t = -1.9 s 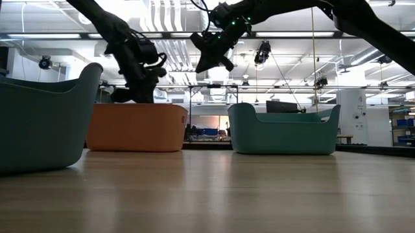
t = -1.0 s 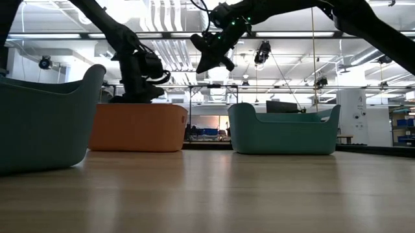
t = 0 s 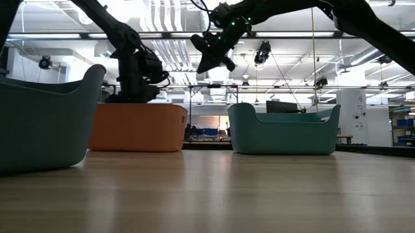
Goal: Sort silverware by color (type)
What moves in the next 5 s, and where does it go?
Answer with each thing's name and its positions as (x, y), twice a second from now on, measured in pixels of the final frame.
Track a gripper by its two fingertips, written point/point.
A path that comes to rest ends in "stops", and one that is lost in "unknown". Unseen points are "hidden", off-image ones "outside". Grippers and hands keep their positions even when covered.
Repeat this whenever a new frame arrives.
robot's left gripper: (134, 125)/(134, 125) (133, 125)/(133, 125) (140, 119)/(140, 119) (140, 118)/(140, 118) (139, 114)/(139, 114) (140, 108)/(140, 108) (138, 103)/(138, 103) (136, 104)/(136, 104) (136, 118)/(136, 118) (137, 125)/(137, 125) (137, 127)/(137, 127)

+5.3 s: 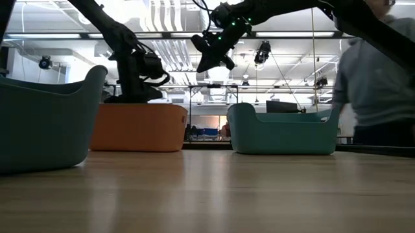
robot's left gripper: (138, 128)/(138, 128) (139, 127)/(139, 127) (133, 128)/(133, 128) (130, 128)/(130, 128) (130, 123)/(130, 123) (135, 129)/(135, 129) (131, 119)/(131, 119) (127, 106)/(127, 106) (117, 95)/(117, 95) (130, 97)/(130, 97) (142, 113)/(142, 113)
robot's right gripper: (199, 70)/(199, 70) (199, 70)/(199, 70) (199, 70)/(199, 70) (199, 70)/(199, 70) (197, 66)/(197, 66) (198, 66)/(198, 66) (191, 54)/(191, 54) (186, 56)/(186, 56) (179, 71)/(179, 71) stops

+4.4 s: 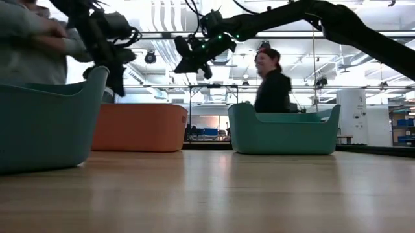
robot's left gripper: (121, 96)/(121, 96) (138, 112)/(138, 112) (140, 116)/(140, 116) (138, 123)/(138, 123) (137, 127)/(140, 126) (140, 118)/(143, 116) (153, 111)/(157, 109) (142, 124)/(145, 123) (144, 123)/(146, 121) (145, 123)/(149, 121) (149, 118)/(155, 116)
robot's right gripper: (177, 70)/(177, 70) (176, 69)/(176, 69) (178, 70)/(178, 70) (182, 70)/(183, 70) (184, 72)/(184, 72) (186, 73)/(186, 73) (187, 73)/(187, 73) (195, 78)/(195, 78) stops

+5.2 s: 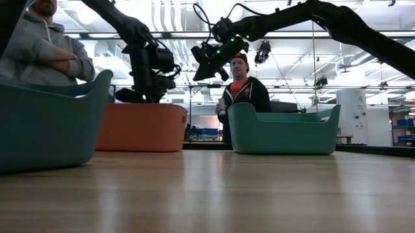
robot's left gripper: (146, 119)/(153, 118) (141, 122)/(148, 121) (139, 126)/(146, 125) (135, 132)/(142, 132) (131, 134)/(137, 134) (130, 138)/(137, 138) (131, 142)/(137, 142) (131, 145)/(135, 145) (136, 139)/(136, 139) (135, 137)/(135, 137) (134, 137)/(139, 137)

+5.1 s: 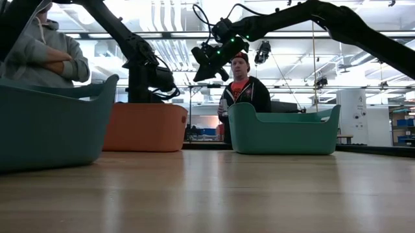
robot's left gripper: (134, 137)/(140, 137) (134, 139)/(140, 140) (132, 144)/(138, 145) (136, 143)/(137, 143) (134, 137)/(134, 137) (137, 130)/(137, 130) (140, 129)/(141, 129) (138, 130)/(145, 131) (139, 131)/(147, 131) (139, 131)/(147, 132) (137, 134)/(144, 134)

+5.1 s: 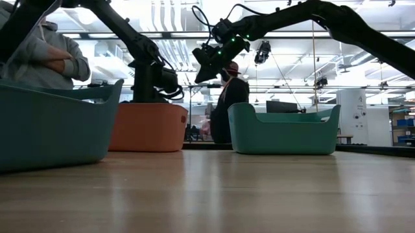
robot's left gripper: (136, 135)/(144, 135) (136, 142)/(144, 142) (138, 144)/(143, 144) (141, 141)/(141, 141) (142, 136)/(142, 136) (141, 136)/(141, 136) (141, 137)/(145, 136) (141, 139)/(147, 139) (140, 144)/(146, 143) (141, 145)/(143, 145) (142, 140)/(142, 140)

